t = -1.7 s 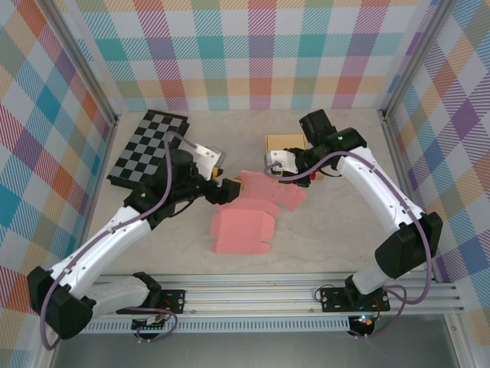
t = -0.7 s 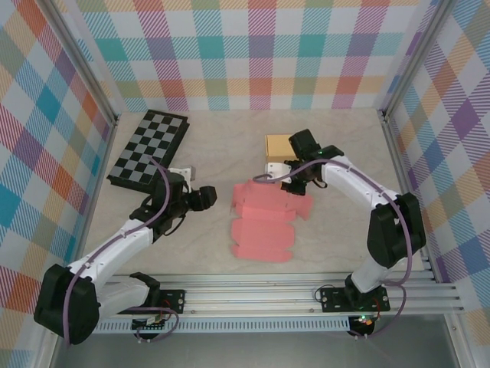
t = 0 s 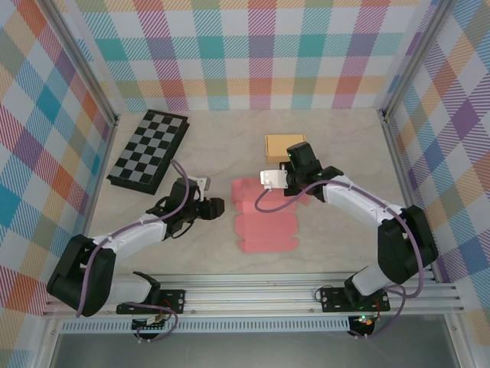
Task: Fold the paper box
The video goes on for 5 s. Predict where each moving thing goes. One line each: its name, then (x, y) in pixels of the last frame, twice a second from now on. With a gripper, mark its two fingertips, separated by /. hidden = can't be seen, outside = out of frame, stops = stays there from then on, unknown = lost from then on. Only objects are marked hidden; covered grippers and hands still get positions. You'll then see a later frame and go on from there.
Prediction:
robot's left gripper: (209, 203)/(223, 204) (217, 199)/(229, 202) (222, 202)/(233, 206) (228, 206)/(239, 211) (227, 206)/(239, 211) (228, 205)/(239, 208) (241, 219)/(254, 221) (231, 207)/(246, 208) (233, 211)/(249, 210) (246, 207)/(261, 206) (250, 213)/(264, 212)

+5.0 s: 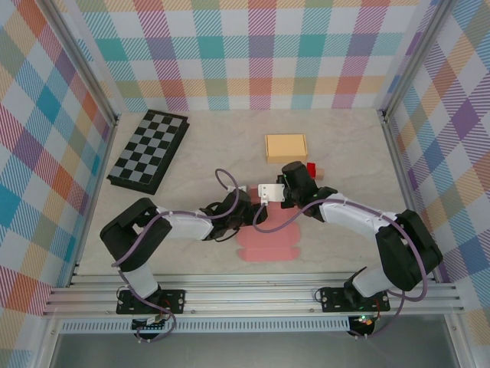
robot's left gripper: (250, 214)/(264, 212) (244, 211)/(260, 210) (215, 182)/(233, 182) (203, 196)/(218, 197) (214, 204)/(226, 207) (217, 206)/(230, 209) (224, 208)/(236, 212) (226, 210)/(238, 215) (222, 207)/(235, 212) (203, 214)/(216, 214) (217, 207)/(228, 208)
robot's right gripper: (277, 186)/(277, 185) (279, 185)/(279, 185) (279, 182)/(279, 181) (277, 178)/(277, 178) (272, 182)/(272, 182) (270, 185)/(270, 185) stops

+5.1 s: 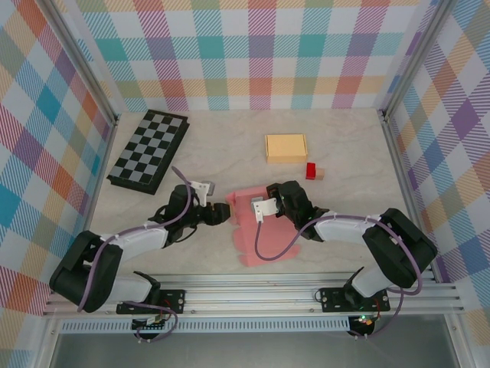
pink paper box: (263, 222) (263, 220) (264, 219) (263, 215) (256, 205) stops
robot's left gripper: (220, 207)/(231, 209) (230, 209)/(241, 212) (229, 208)/(241, 211) (229, 206)/(241, 210) (218, 198)/(232, 202) (203, 197)/(217, 198) (213, 197)/(225, 200) (219, 195)/(231, 198) (226, 194)/(238, 197) (226, 191)/(238, 194) (219, 189)/(233, 192)
robot's right gripper: (268, 188)/(268, 188) (268, 189)/(268, 189) (268, 190)/(268, 189) (264, 179)/(264, 179) stops

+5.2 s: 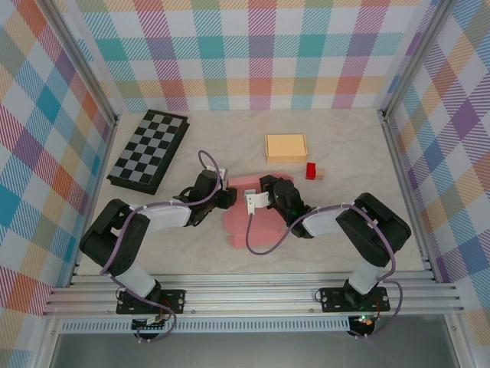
robot's left gripper: (218, 189)/(232, 191) (219, 188)/(227, 190) (222, 187)/(226, 188) (222, 185)/(225, 185) (217, 187)/(227, 188) (213, 195)/(229, 196) (215, 198)/(230, 199) (224, 197)/(238, 199) (226, 196)/(237, 198) (229, 192)/(231, 192) (229, 188)/(232, 188)

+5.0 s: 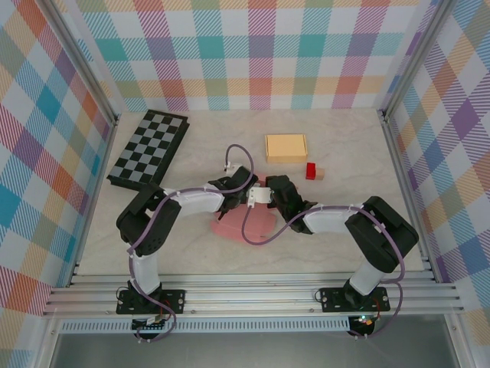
robot's left gripper: (229, 188)/(231, 188) (228, 189)/(233, 190) (221, 192)/(233, 193) (217, 191)/(232, 193) (226, 188)/(237, 190) (231, 186)/(232, 186) (227, 185)/(228, 185) (222, 189)/(223, 189) (222, 189)/(223, 189) (220, 187)/(221, 187) (218, 185)/(219, 185)
robot's right gripper: (267, 180)/(267, 179) (268, 182)/(268, 181) (266, 181)/(266, 181) (266, 181)/(266, 181) (266, 182)/(266, 181) (266, 181)/(266, 180) (265, 187)/(267, 180) (264, 178)/(271, 168) (259, 173)/(268, 169) (255, 181)/(264, 176) (254, 179)/(264, 175)

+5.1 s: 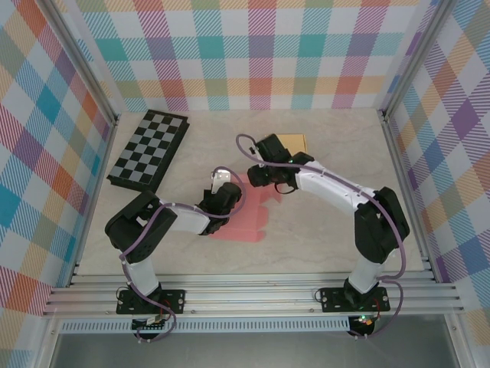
robot's right gripper: (253, 176)/(264, 172) (257, 175)/(270, 175) (248, 177)/(260, 180) (247, 181)/(257, 185) (260, 185)/(269, 187) (272, 192)/(275, 193) (262, 189)/(265, 190) (253, 189)/(255, 189) (253, 189)/(255, 189) (250, 188)/(253, 189) (255, 195)/(258, 195)

